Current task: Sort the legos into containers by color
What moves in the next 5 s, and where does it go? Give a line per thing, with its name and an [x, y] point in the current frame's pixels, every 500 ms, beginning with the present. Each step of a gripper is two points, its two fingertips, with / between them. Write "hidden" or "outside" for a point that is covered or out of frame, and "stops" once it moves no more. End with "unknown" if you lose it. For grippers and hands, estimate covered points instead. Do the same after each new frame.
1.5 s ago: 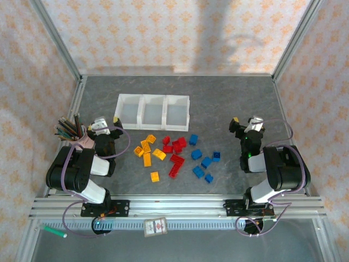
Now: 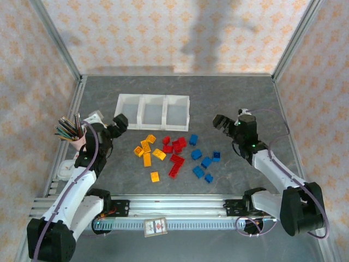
small red lego brick: [166, 140] [166, 140] [166, 140] hidden hidden hidden hidden hidden hidden hidden [133, 110]
robot's left gripper: [106, 124]/[121, 115] [144, 141]/[160, 139] [156, 138]/[169, 140] [162, 136]/[171, 140] [165, 137]/[170, 139] [166, 134]/[169, 135] [144, 117]/[148, 117] [123, 108]/[126, 107] [124, 108]/[131, 106] [121, 109]/[130, 106] [128, 135]/[140, 133]
robot's right gripper: [217, 118]/[232, 125] [194, 136]/[209, 140] [189, 140]/[204, 144] [189, 140]/[204, 143] [189, 140]/[204, 143] [188, 138]/[203, 141] [180, 130]/[195, 134] [162, 128]/[177, 130] [159, 125]/[175, 127] [162, 126]/[178, 126] [165, 145]/[181, 143]

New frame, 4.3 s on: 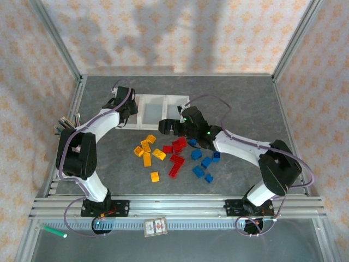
small yellow lego brick: [139, 151] [139, 151] hidden hidden hidden hidden hidden hidden [156, 116] hidden [151, 116]
robot's left gripper: [122, 107]/[131, 105] [127, 123]/[137, 121] [132, 145]/[146, 144] [135, 148]/[149, 148] [139, 150]/[147, 150] [138, 149]/[144, 149] [129, 126]/[134, 125] [139, 115]/[144, 114] [146, 106]/[155, 105] [151, 112]/[162, 112] [168, 134]/[179, 135]
robot's right gripper: [160, 125]/[176, 126] [166, 138]/[182, 137] [162, 150]/[178, 148] [164, 149]/[180, 148] [164, 149]/[180, 148] [164, 149]/[180, 147] [157, 137]/[173, 137] [162, 129]/[179, 131] [166, 127]/[182, 128] [175, 128]/[192, 129] [194, 138]/[210, 142]

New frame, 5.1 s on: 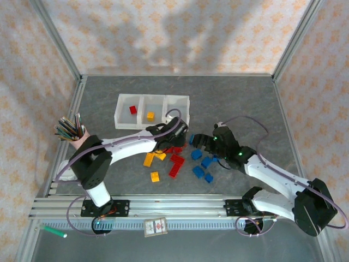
red lego brick: [182, 142] hidden [183, 142] [183, 142] hidden hidden [131, 120] stops
robot's left gripper: [170, 136]/[182, 137] [178, 138]/[188, 139] [182, 137]/[191, 138] [183, 137]/[189, 138] [156, 120]/[163, 119] [123, 107]/[129, 105] [121, 106]/[131, 102] [134, 116]/[145, 114] [139, 142]/[154, 140] [139, 147]/[152, 144] [135, 149]/[146, 147]
robot's right gripper: [196, 139]/[212, 144] [200, 139]/[215, 145] [200, 141]/[215, 146] [200, 141]/[216, 147] [188, 133]/[204, 136] [164, 129]/[180, 131] [163, 127]/[179, 129] [173, 133]/[189, 135] [179, 145]/[195, 146] stops

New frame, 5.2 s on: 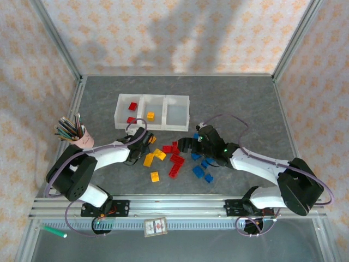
robot's left gripper: [133, 148]/[144, 146] [138, 145]/[143, 144] [136, 144]/[141, 143] [146, 115]/[151, 114] [149, 102]/[157, 100] [144, 113]/[156, 112] [140, 138]/[155, 135] [146, 138]/[157, 135] [148, 136]/[155, 134] [144, 138]/[150, 136] [143, 115]/[148, 113]
robot's right gripper: [180, 144]/[196, 146] [179, 144]/[195, 146] [177, 138]/[193, 140] [180, 127]/[195, 131] [182, 125]/[198, 128] [179, 128]/[195, 130] [181, 143]/[197, 145] [182, 140]/[199, 142] [183, 140]/[199, 141] [183, 139]/[199, 141] [183, 130]/[198, 133]

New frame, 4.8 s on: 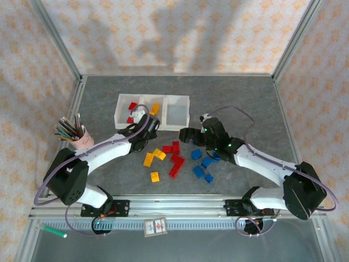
long yellow lego brick: [148, 159] [148, 159] [148, 159] [148, 159] hidden hidden hidden hidden [158, 117] stops
robot's left gripper: [143, 128]/[149, 127] [146, 107]/[152, 106] [144, 108]/[156, 106] [142, 141]/[155, 141] [141, 159]/[155, 160] [146, 159]/[153, 160] [146, 156]/[151, 156] [145, 119]/[150, 118] [149, 107]/[158, 105] [143, 114]/[154, 113] [144, 142]/[159, 141]
robot's right gripper: [181, 133]/[197, 136] [182, 126]/[197, 130] [177, 125]/[193, 127] [171, 142]/[187, 142] [177, 150]/[193, 151] [177, 150]/[193, 151] [174, 145]/[190, 146] [181, 130]/[197, 134] [180, 128]/[196, 132] [181, 131]/[197, 133] [183, 144]/[199, 146]

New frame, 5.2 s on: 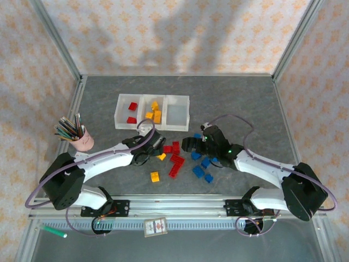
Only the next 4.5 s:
long yellow lego brick: [159, 154] hidden hidden hidden hidden hidden hidden hidden hidden [149, 108]
robot's left gripper: [143, 146]/[158, 144] [149, 152]/[165, 151] [152, 150]/[169, 148] [146, 154]/[163, 152] [146, 156]/[157, 155] [149, 154]/[155, 153] [145, 130]/[151, 129] [148, 109]/[154, 107] [144, 106]/[155, 105] [141, 130]/[153, 129]
robot's right gripper: [184, 143]/[200, 145] [185, 142]/[201, 144] [185, 142]/[201, 144] [185, 143]/[201, 144] [184, 142]/[200, 144] [184, 142]/[200, 144] [182, 131]/[197, 133] [180, 125]/[195, 129] [179, 125]/[195, 128] [176, 139]/[192, 139]

